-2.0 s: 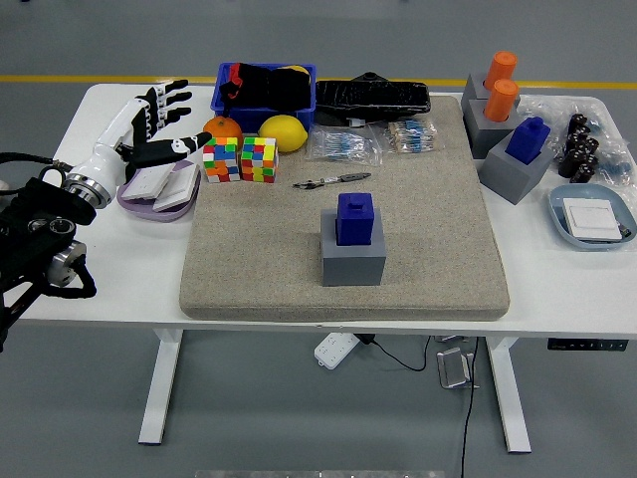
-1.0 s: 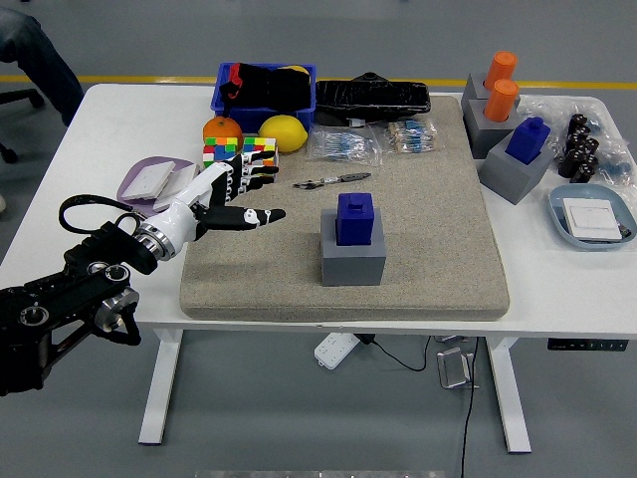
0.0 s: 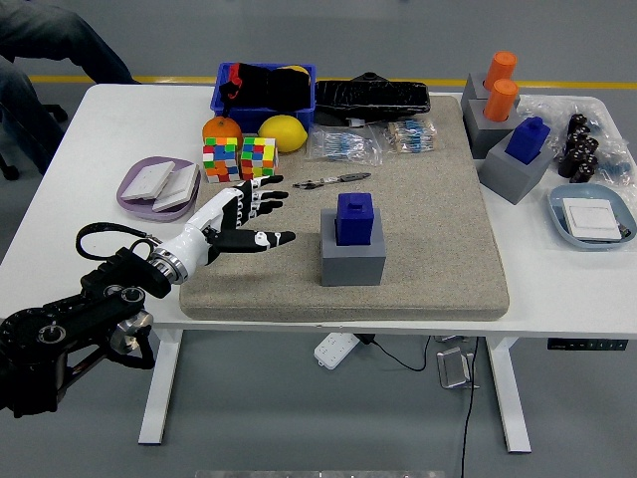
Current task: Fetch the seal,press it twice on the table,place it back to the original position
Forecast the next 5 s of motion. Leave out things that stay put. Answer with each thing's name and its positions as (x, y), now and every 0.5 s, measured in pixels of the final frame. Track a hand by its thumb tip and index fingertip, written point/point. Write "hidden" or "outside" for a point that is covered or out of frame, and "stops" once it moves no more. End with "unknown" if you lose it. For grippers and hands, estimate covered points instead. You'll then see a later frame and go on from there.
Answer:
dark blue square seal: (354, 222) (354, 222) (354, 222) (354, 222) (354, 222) (354, 222) (354, 222) (355, 222) (355, 222) (356, 219) (348, 204)
black and white robot hand: (295, 236)/(283, 178) (303, 243)/(291, 182) (322, 235)/(310, 170) (349, 240)/(340, 172) (358, 242)/(351, 176) (363, 240)/(356, 176) (362, 240)/(359, 180) (362, 237)/(360, 182) (363, 232)/(361, 180) (364, 226)/(362, 176) (356, 212)/(353, 163)

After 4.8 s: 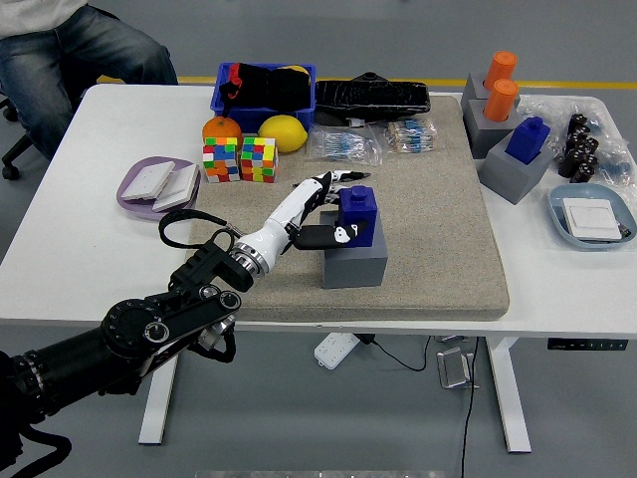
dark blue square seal: (357, 217) (334, 185) (304, 173) (275, 195) (262, 216) (256, 224) (262, 216) (305, 190) (344, 203) (352, 213) (353, 217)
black and white robot hand: (365, 224)/(363, 175) (342, 194)/(337, 144) (312, 182)/(305, 134) (284, 202)/(275, 158) (272, 221)/(263, 180) (266, 230)/(257, 191) (271, 225)/(261, 185) (312, 203)/(306, 157) (349, 218)/(352, 169) (358, 228)/(362, 178) (359, 231)/(363, 182)

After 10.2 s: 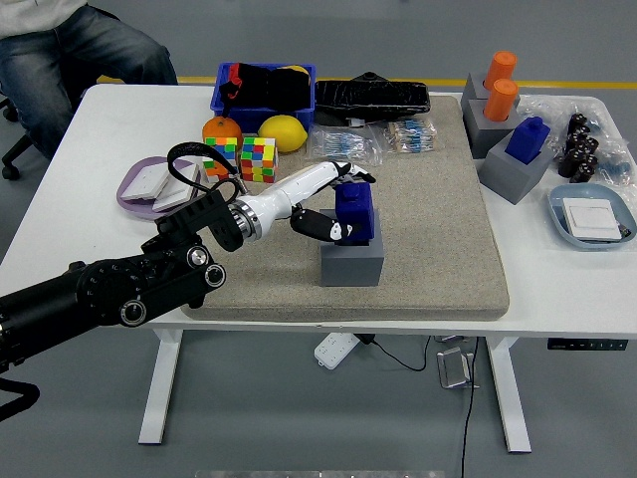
black and white robot hand: (359, 228)/(374, 181) (353, 231)/(370, 186) (353, 234)/(371, 190) (353, 235)/(372, 191) (351, 237)/(369, 196) (348, 233)/(367, 189) (347, 234)/(367, 190) (352, 232)/(366, 182) (365, 225)/(364, 163) (293, 109)/(299, 82) (172, 52)/(144, 27)

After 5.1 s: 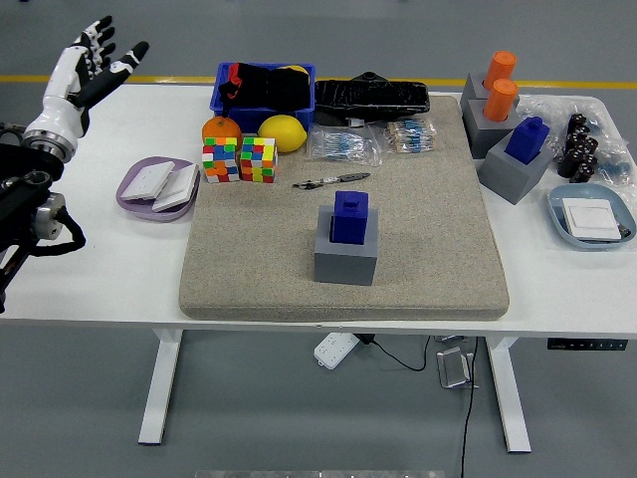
robot's left hand: (124, 45) outside outside outside outside outside outside outside outside outside outside

